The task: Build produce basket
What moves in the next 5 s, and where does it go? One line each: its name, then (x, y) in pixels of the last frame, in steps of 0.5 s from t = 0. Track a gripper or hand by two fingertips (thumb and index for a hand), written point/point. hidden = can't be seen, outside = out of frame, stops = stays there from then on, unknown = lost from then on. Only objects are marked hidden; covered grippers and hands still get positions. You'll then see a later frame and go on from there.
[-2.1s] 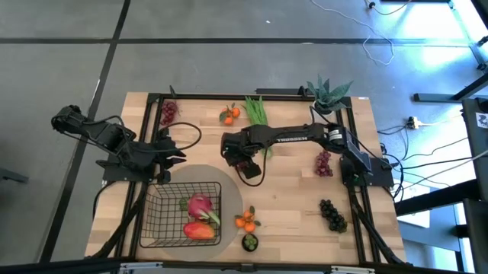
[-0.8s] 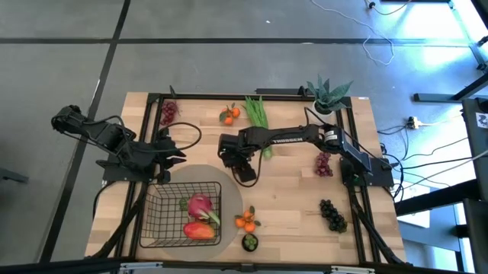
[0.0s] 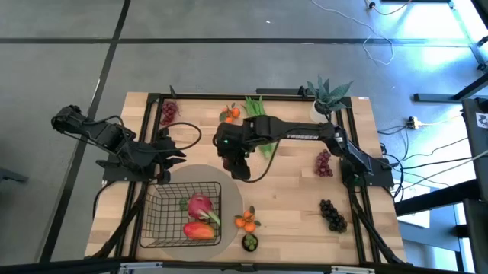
dark red fruit: hidden (213, 177) (207, 191) (209, 192) (210, 193) (204, 195) (191, 197) (184, 200) (185, 200) stops
robot's left gripper: (186, 156)/(186, 159) (186, 158)/(186, 162) (182, 174)/(181, 177) (174, 189)/(172, 192) (173, 194)/(171, 197) (173, 192)/(172, 195) stops
robot's right gripper: (230, 168)/(229, 158) (213, 183)/(213, 172) (206, 195)/(206, 184) (211, 198)/(211, 187) (212, 196)/(212, 186) (205, 196)/(204, 185) (191, 201)/(189, 190) (186, 205)/(184, 194) (186, 206)/(184, 195) (187, 205)/(184, 193) (186, 203)/(183, 190)

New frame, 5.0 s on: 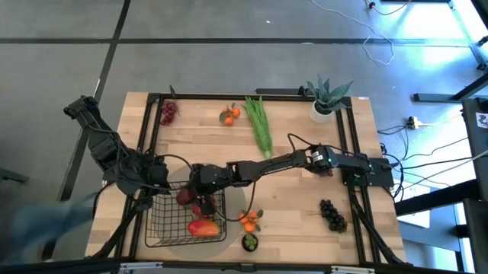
dark red fruit: (185, 196) (185, 196) (172, 203) stops
hand on the right: outside (113, 37)/(123, 34) (187, 66)/(187, 76) (266, 44)/(262, 53) (332, 49)/(326, 55) (416, 44)/(408, 50) (437, 19)/(429, 25) outside outside outside outside
robot's left gripper: (171, 190)/(171, 193) (171, 190)/(171, 193) (171, 190)/(171, 193) (172, 188)/(171, 191) (172, 186)/(171, 189) (173, 183)/(173, 186) (176, 183)/(176, 186) (183, 166)/(184, 169) (186, 151)/(188, 154) (186, 156)/(187, 158) (184, 158)/(185, 161)
robot's right gripper: (186, 203)/(183, 190) (186, 203)/(184, 189) (186, 204)/(183, 189) (189, 198)/(186, 183) (208, 179)/(208, 171) (252, 152)/(252, 152) (259, 145)/(259, 145) (280, 135)/(280, 135) (287, 170)/(287, 170) (275, 199)/(275, 199) (267, 203)/(266, 200)

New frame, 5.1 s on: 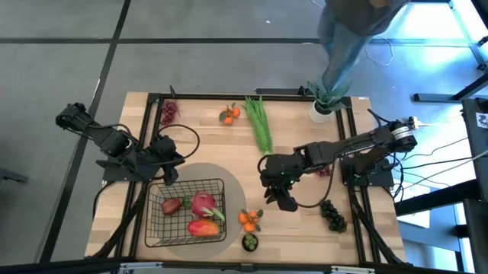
dark mangosteen with green cap: (250, 242) (250, 242) (250, 242) (250, 242) (250, 242) (251, 242) (250, 240) (250, 237) (226, 210) (200, 205) (184, 201)
hand on the left: outside outside outside outside outside (84, 57)/(86, 68) (18, 122)/(17, 132) outside outside outside outside
robot's right gripper: (267, 204)/(266, 199) (261, 221)/(258, 215) (253, 240)/(250, 235) (254, 245)/(251, 240) (254, 246)/(250, 241) (252, 246)/(249, 242) (247, 241)/(247, 241) (247, 240)/(247, 240) (223, 210)/(223, 210) (199, 203)/(199, 203) (183, 202)/(183, 202)

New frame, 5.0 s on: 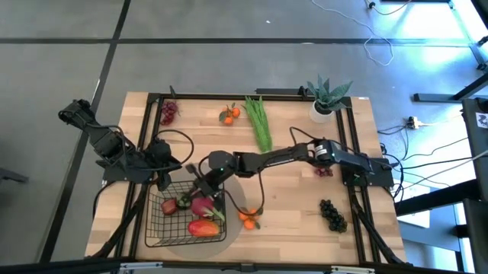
dark mangosteen with green cap: (184, 201) (185, 205) (186, 210) (187, 214) stops
robot's right gripper: (183, 202)/(183, 202) (184, 202)/(184, 202) (185, 205)/(183, 202) (181, 201)/(180, 198) (189, 184)/(187, 182) (227, 188)/(227, 188) (252, 214)/(252, 214) (255, 218)/(254, 214) (258, 213)/(256, 207) (255, 218)/(253, 213) (256, 219)/(254, 214)

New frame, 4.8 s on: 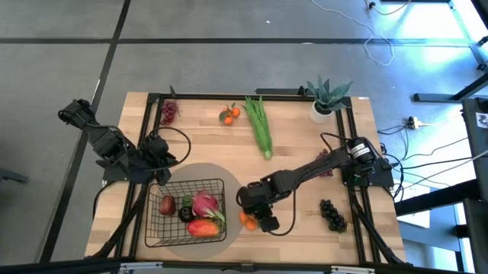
tangerine cluster with leaves: (250, 219) (250, 220) (246, 213) (222, 204) (208, 215) (211, 222) stops
robot's left gripper: (177, 159)/(178, 161) (177, 159)/(178, 161) (177, 159)/(178, 161) (177, 159)/(178, 161) (176, 158)/(177, 161) (176, 158)/(177, 160) (175, 158)/(176, 160) (175, 157)/(176, 160) (175, 156)/(176, 159) (177, 141)/(179, 143) (172, 123)/(174, 124)
robot's right gripper: (256, 218)/(255, 213) (255, 218)/(254, 215) (252, 211)/(252, 211) (228, 199)/(228, 199) (213, 210)/(213, 210) (216, 216)/(216, 216) (219, 219)/(216, 216) (219, 218)/(216, 213) (219, 185)/(217, 180) (224, 142)/(223, 137) (225, 115)/(227, 111)

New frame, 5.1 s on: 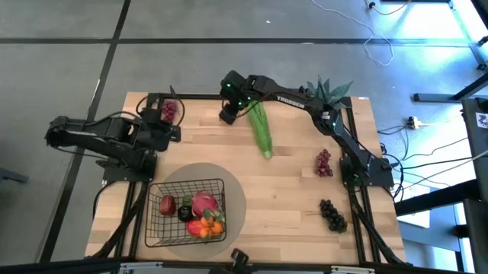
tangerine cluster with leaves: (230, 115) (230, 115) (230, 115) (230, 115) (230, 115) (231, 116) (231, 116) (227, 140) (216, 176) (211, 194) (212, 197)
robot's left gripper: (170, 121)/(173, 121) (167, 118)/(170, 118) (166, 118)/(169, 119) (166, 119)/(169, 119) (166, 119)/(169, 119) (166, 119)/(169, 119) (166, 119)/(169, 119) (169, 127)/(172, 128) (171, 131)/(173, 133) stops
robot's right gripper: (225, 112)/(227, 109) (223, 104)/(225, 101) (224, 106)/(227, 103) (226, 108)/(228, 105) (226, 110)/(228, 107) (227, 108)/(227, 107) (229, 110)/(229, 110) (222, 139)/(222, 139) (211, 176)/(211, 176) (209, 191)/(209, 191) (213, 193)/(212, 193)

